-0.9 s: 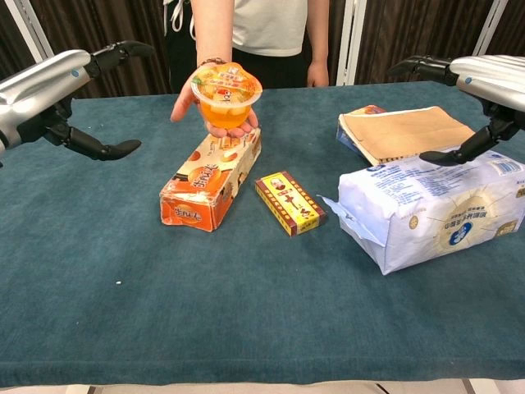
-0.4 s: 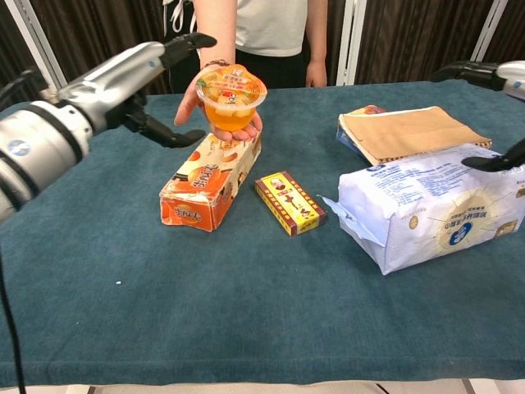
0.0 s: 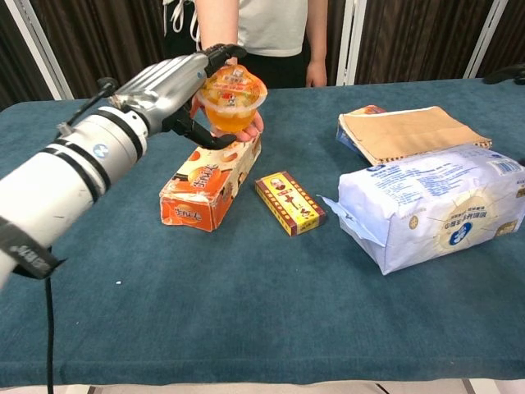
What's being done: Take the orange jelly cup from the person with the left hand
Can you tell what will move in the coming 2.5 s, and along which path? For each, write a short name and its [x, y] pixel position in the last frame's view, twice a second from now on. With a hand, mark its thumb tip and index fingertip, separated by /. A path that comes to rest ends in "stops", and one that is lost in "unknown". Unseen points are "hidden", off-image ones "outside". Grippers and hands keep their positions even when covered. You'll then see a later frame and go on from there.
orange jelly cup: [232, 98] [231, 102] [217, 60] [58, 73] [23, 190] [39, 232]
left robot hand: [236, 137]/[246, 53] [234, 131]/[241, 76] [222, 88]/[227, 32] [67, 105]/[23, 40] [28, 217]/[33, 158] [44, 263]/[41, 178]
human hand on the left: [187, 122]/[229, 140] [180, 133]/[227, 144] [168, 125]/[221, 130] [161, 128]/[213, 146] [159, 122]/[213, 140] [156, 118]/[209, 136]

